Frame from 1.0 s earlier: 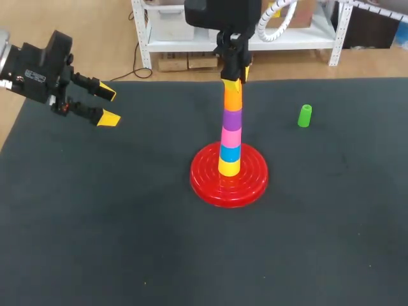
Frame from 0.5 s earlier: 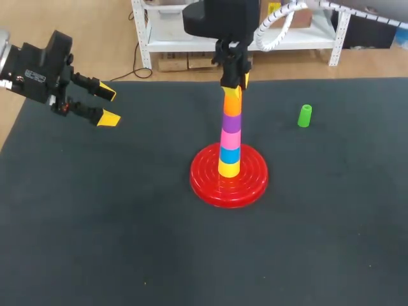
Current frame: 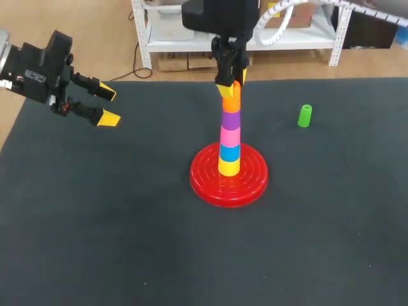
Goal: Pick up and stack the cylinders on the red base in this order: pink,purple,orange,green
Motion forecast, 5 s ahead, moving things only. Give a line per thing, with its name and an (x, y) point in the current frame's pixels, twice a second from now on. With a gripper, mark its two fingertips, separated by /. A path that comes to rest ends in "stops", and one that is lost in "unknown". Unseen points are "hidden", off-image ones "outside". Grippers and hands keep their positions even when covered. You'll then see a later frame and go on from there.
green cylinder: (305, 116) (305, 116) (305, 116) (305, 116) (305, 116) (305, 116) (305, 116) (305, 115) (305, 111) (297, 74) (268, 52)
robot's right gripper: (230, 96)/(238, 85) (265, 59)/(294, 43) (302, 97)/(332, 88) (294, 108)/(323, 98) (293, 113)/(323, 104) (297, 113)/(322, 106) (300, 112)/(317, 108) (300, 112)/(313, 108) (301, 110)/(310, 108) (296, 74)/(305, 70) (264, 40)/(270, 35)

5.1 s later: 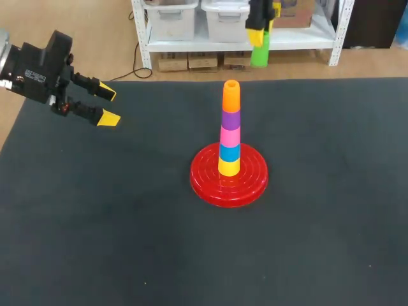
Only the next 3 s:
green cylinder: (261, 49) (236, 74) (232, 74) (232, 75) stops
robot's right gripper: (258, 44)/(263, 39) (234, 71)/(237, 64) (229, 69)/(234, 62) (228, 72)/(233, 64) (231, 74)/(235, 66) stops

